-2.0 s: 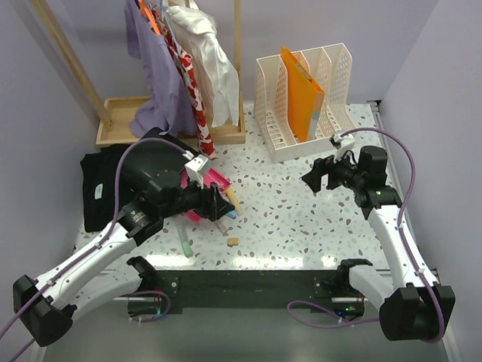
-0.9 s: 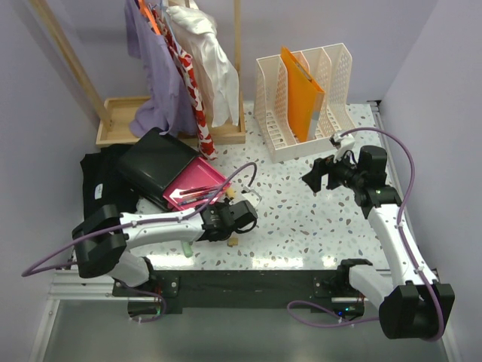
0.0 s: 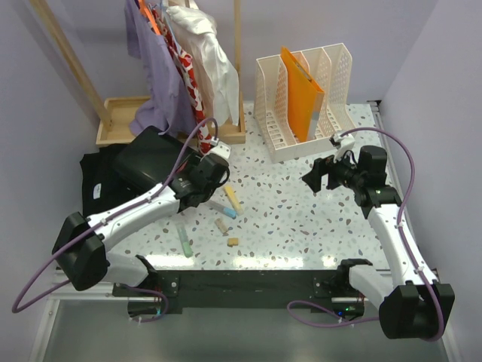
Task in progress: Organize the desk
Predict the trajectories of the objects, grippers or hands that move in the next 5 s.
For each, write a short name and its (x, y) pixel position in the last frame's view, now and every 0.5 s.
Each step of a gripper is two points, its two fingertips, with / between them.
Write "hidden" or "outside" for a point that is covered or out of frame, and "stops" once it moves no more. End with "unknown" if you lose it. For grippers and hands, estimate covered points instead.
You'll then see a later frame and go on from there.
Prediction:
pink middle drawer: hidden hidden hidden hidden (166, 171) (168, 173) (170, 174) (180, 181) (188, 187) stops
robot's left gripper: (189, 171)/(206, 180) (191, 170)/(209, 178) (190, 175)/(209, 180) (183, 186)/(204, 183) (182, 191)/(195, 185) (179, 190)/(190, 184) (182, 188)/(189, 184) (196, 201)/(204, 197) (195, 206)/(213, 198) (205, 203)/(228, 202) (199, 186)/(225, 199)
robot's right gripper: (303, 177)/(322, 168) (303, 177)/(323, 168) (303, 177)/(323, 168) (303, 177)/(323, 168) (303, 177)/(323, 168) (303, 177)/(323, 168) (303, 177)/(323, 168) (303, 177)/(323, 168) (303, 177)/(323, 168) (301, 181)/(319, 168) (279, 203)/(288, 185)

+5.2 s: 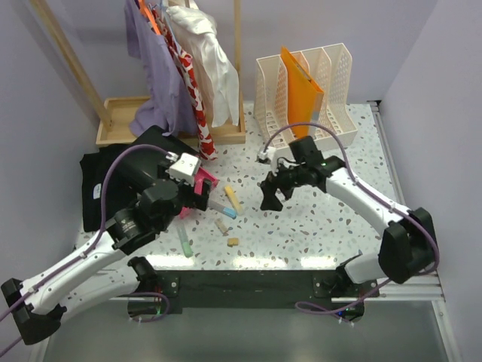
yellow highlighter: (233, 200) (233, 200) (233, 198) (235, 194) (240, 187) (234, 182) hidden hidden (193, 198) stops
robot's left gripper: (183, 174)/(211, 186) (171, 176)/(199, 187) (167, 175)/(196, 185) (166, 175)/(195, 185) (166, 175)/(194, 186) (154, 174)/(185, 182) (131, 176)/(164, 176) (122, 178)/(155, 176) (125, 176)/(158, 174) (157, 181)/(186, 184) (189, 223)/(210, 220)
robot's right gripper: (261, 208)/(269, 189) (235, 205)/(251, 190) (232, 206)/(249, 193) (242, 201)/(249, 195) (248, 196)/(252, 192) (245, 184)/(246, 178) (215, 183)/(213, 177) (205, 184)/(201, 172) (211, 189)/(207, 167) (253, 190)/(259, 163) (271, 210)/(282, 186)

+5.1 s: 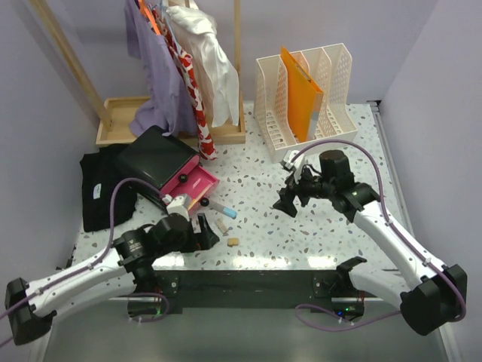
robot's left gripper: (196, 241)/(218, 239) (184, 252)/(210, 248) (173, 244)/(198, 236) (180, 243)/(190, 240) (193, 246)/(197, 245) (219, 229)/(223, 231) (201, 185)/(205, 188) (187, 181)/(195, 187) (173, 179)/(191, 189) (164, 175)/(192, 188) (156, 173)/(185, 183)
robot's right gripper: (273, 206)/(284, 182) (273, 205)/(285, 182) (273, 205)/(285, 182) (274, 204)/(286, 182) (275, 203)/(286, 181) (275, 203)/(287, 181) (275, 202)/(288, 181) (276, 202)/(288, 181) (275, 211)/(282, 187) (252, 222)/(252, 197) (229, 218)/(234, 194)

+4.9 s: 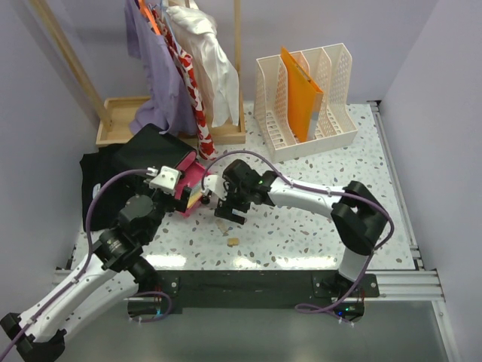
robot's left gripper: (157, 174)/(186, 184) (153, 174)/(183, 184) (150, 174)/(180, 183) (149, 175)/(179, 183) (137, 175)/(169, 180) (133, 175)/(165, 178) (130, 174)/(163, 176) (145, 175)/(176, 182) (168, 178)/(195, 190) (188, 183)/(213, 196) (216, 204)/(236, 220)
robot's right gripper: (231, 219)/(235, 194) (230, 217)/(234, 200) (234, 210)/(235, 208) (255, 201)/(255, 197) (230, 170)/(229, 166) (207, 181)/(203, 172) (212, 188)/(206, 161) (249, 190)/(254, 160) (277, 199)/(292, 177) (281, 196)/(296, 173) (282, 197)/(296, 174)

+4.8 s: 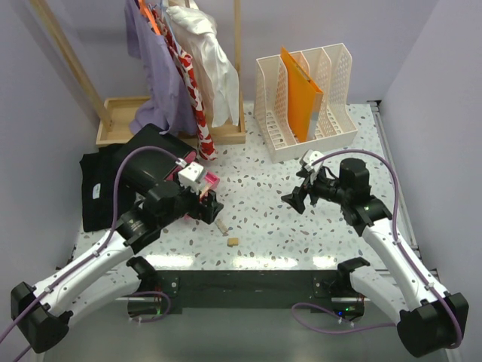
pink middle drawer: (189, 188) (189, 188) (189, 188) (183, 183) (168, 172) (163, 168) stops
pink bottom drawer: hidden hidden hidden hidden hidden hidden hidden (165, 176) (165, 176) (168, 178) (179, 187)
robot's left gripper: (201, 192)/(222, 205) (227, 213)/(247, 231) (230, 214)/(240, 221) (211, 199)/(212, 200) (190, 180)/(201, 186) (190, 172)/(207, 178) (180, 187)/(207, 189) (182, 200)/(198, 195) (182, 194)/(193, 187) (181, 193)/(188, 188) (193, 200)/(200, 196)

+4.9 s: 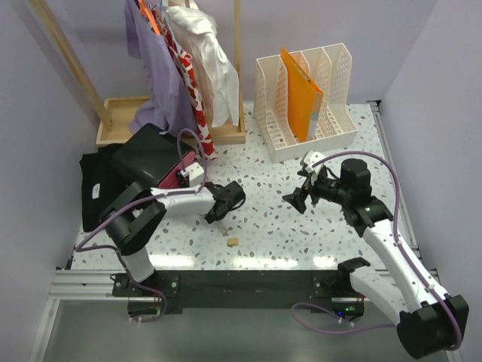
pink bottom drawer: (178, 186) (185, 191) (189, 194) stops
grey-beige oblong eraser: (221, 225) (221, 225) (221, 225) hidden hidden hidden hidden hidden hidden hidden (206, 195)
robot's left gripper: (191, 199)/(197, 195) (199, 209)/(216, 201) (210, 216)/(232, 213) (213, 225)/(227, 220) (218, 221)/(219, 221) (207, 196)/(208, 196) (191, 185)/(192, 185) (188, 185)/(197, 187) (197, 188)/(209, 192) (225, 224)/(237, 235) (231, 237)/(243, 249)

